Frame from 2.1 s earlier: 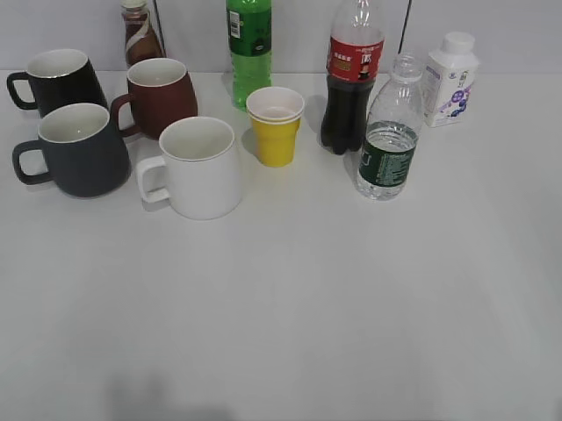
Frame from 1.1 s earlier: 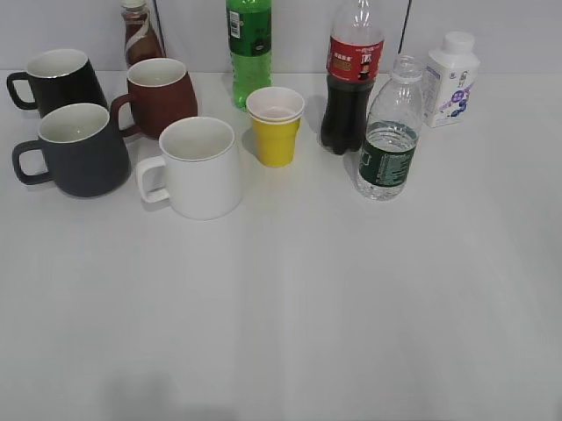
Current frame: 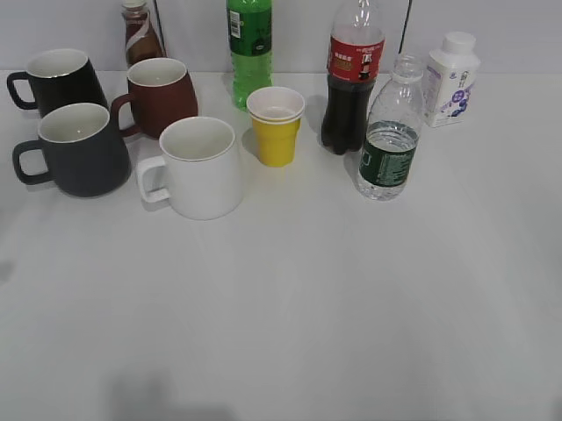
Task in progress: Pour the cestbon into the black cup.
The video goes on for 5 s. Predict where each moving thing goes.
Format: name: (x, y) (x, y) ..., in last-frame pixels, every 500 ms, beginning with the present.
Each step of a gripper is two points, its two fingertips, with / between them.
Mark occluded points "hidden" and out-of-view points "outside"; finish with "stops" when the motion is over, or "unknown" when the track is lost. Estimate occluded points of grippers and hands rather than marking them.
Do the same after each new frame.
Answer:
dark gray mug: (77, 150) (77, 150) (77, 150) (75, 146) (44, 108) (41, 93) (44, 96) (47, 100) (71, 114) (101, 131) (151, 157)
clear water bottle with green label: (390, 131) (390, 131) (390, 131) (390, 131) (390, 131) (390, 131) (390, 131) (390, 131) (389, 130) (385, 124) (370, 100)
robot's left gripper: outside outside/(15, 169) (6, 162)/(32, 159) (28, 153)/(32, 153) outside/(2, 106) outside outside (2, 91)/(5, 91) (5, 92)/(9, 92) (58, 101)/(61, 102) (169, 133)/(172, 135)
robot's right gripper: outside outside outside outside outside (497, 99)/(540, 84) (448, 149)/(496, 142) (392, 183)/(447, 174) (368, 153)/(418, 150) (351, 143)/(384, 132) (340, 91)/(364, 49)

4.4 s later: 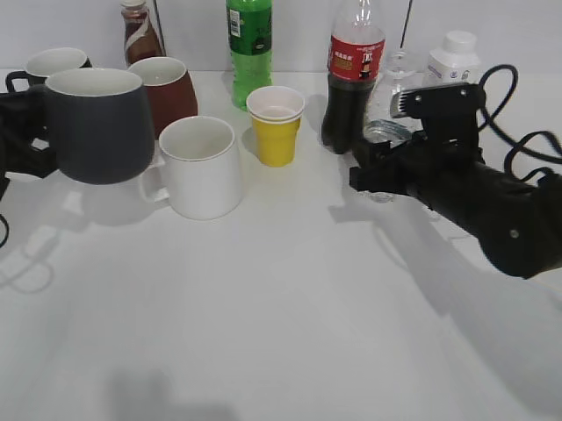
dark gray mug: (90, 125) (141, 152) (191, 179) (233, 201) (237, 208) (241, 218) (241, 219) (240, 192) (164, 165) (86, 137) (57, 133)
clear water bottle with green label: (388, 129) (373, 105) (359, 81) (346, 62) (343, 62) (342, 57) (341, 56) (330, 56) (357, 74) (386, 93) (398, 103)
robot's left gripper: (47, 98)/(51, 99) (149, 124)/(151, 126) (189, 139)/(191, 141) (203, 151)/(205, 153) (210, 163)/(213, 165) (215, 169)/(217, 171) (215, 169)/(218, 171) (210, 145)/(213, 147) (88, 50)/(92, 51) outside (30, 146)/(33, 147)
robot's right gripper: (361, 147)/(395, 141) (343, 101)/(370, 64) (342, 86)/(353, 37) (341, 73)/(344, 23) (341, 65)/(340, 15) (339, 57)/(336, 6) (339, 56)/(336, 5) (313, 83)/(330, 34) (339, 60)/(376, 48) (377, 115)/(412, 107) (363, 130)/(395, 123)

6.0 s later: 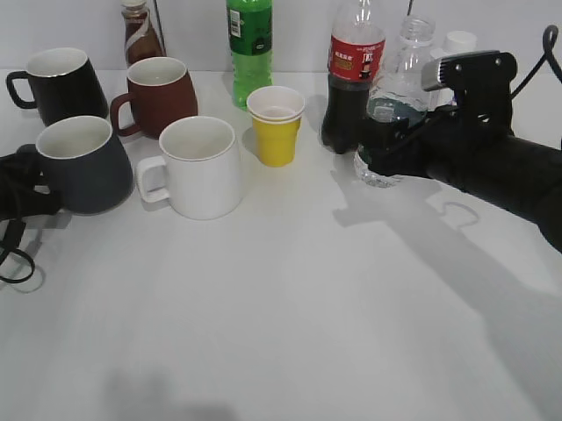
clear water bottle with green label: (395, 106) (393, 117) (392, 129) (386, 137) (378, 140) stops
robot's left gripper: (32, 159)/(39, 160) (24, 159)/(39, 161) (4, 173)/(24, 175) outside/(2, 145) outside outside outside outside stops
robot's right gripper: (363, 129)/(395, 121) (363, 129)/(395, 121) (368, 137)/(400, 131) (359, 161)/(390, 149) (348, 167)/(382, 151) (349, 137)/(396, 118) (439, 31)/(506, 7) outside outside stops

